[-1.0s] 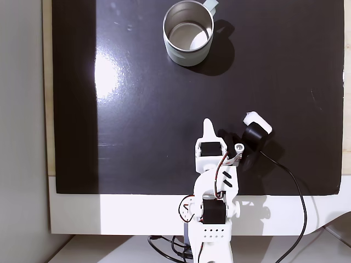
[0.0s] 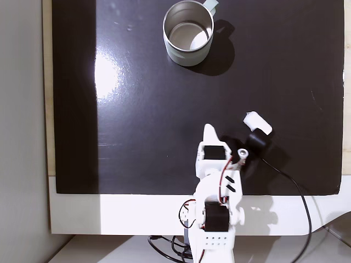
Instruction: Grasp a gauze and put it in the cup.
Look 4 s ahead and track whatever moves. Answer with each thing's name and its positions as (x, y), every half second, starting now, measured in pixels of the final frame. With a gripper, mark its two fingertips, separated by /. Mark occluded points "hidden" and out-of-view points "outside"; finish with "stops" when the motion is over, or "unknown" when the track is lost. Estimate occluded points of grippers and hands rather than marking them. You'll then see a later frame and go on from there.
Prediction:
white gauze roll: (258, 123) (258, 123) (258, 123) (254, 127) (251, 130) (248, 133) hidden hidden hidden
gripper: (210, 126)/(210, 126) (244, 133)/(249, 125) (251, 137)/(267, 117) (253, 136)/(267, 117) (249, 135)/(260, 121) (248, 137)/(250, 134) (236, 117)/(239, 113) (221, 67)/(223, 63) (188, 43)/(189, 39)

